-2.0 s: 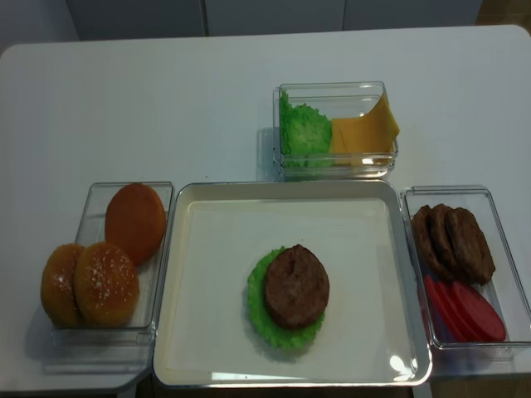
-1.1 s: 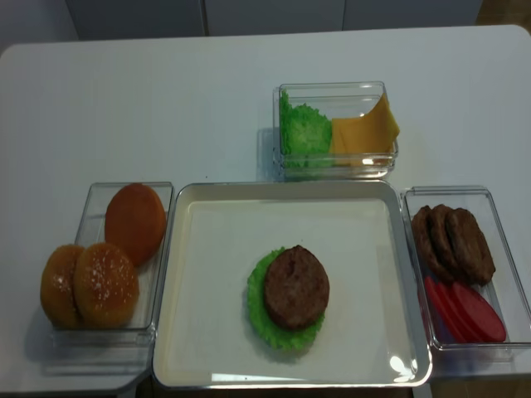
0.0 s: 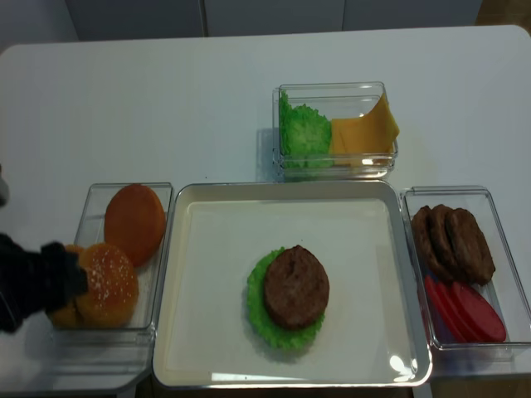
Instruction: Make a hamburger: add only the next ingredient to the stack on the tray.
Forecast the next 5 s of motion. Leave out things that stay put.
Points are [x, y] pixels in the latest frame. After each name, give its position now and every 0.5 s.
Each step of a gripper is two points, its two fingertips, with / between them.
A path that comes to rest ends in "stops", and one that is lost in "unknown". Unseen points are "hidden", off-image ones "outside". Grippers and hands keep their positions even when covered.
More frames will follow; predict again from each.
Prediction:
sesame top bun: [68, 285] [68, 285] [68, 285] [66, 284] [67, 265] [95, 141] [197, 178] [253, 234] [290, 270] [296, 274] [298, 262]
black gripper: [86, 279]/[70, 298] [69, 266]/[54, 287] [74, 274]/[55, 290] [68, 274]/[56, 285] [66, 254]/[55, 264] [84, 136]/[73, 146] [183, 170]/[174, 181] [239, 225]/[230, 236] [278, 257]/[268, 268] [284, 260]/[275, 272] [286, 248]/[277, 260]

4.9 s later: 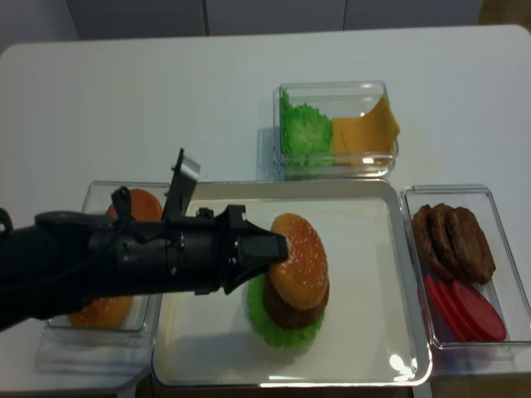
sesame top bun: [298, 261] [299, 268] [300, 269] [297, 276] [294, 281] [291, 282] [293, 284] [293, 284] [296, 284] stops
black gripper: [286, 247]/[277, 259] [287, 254]/[278, 266] [288, 256]/[279, 268] [289, 264]/[277, 279] [290, 268]/[272, 288] [288, 266]/[266, 289] [288, 265]/[266, 290] [284, 261]/[260, 286] [286, 251]/[261, 279] [271, 247]/[248, 269] [244, 247]/[226, 258]

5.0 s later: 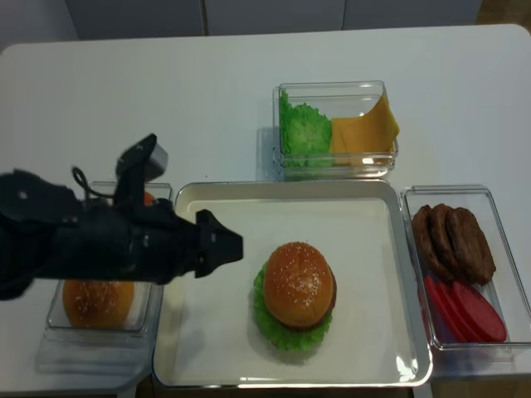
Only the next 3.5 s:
black gripper: [242, 247]/[224, 257] [140, 291]/[124, 306] [41, 361]/[30, 377] outside outside outside outside outside

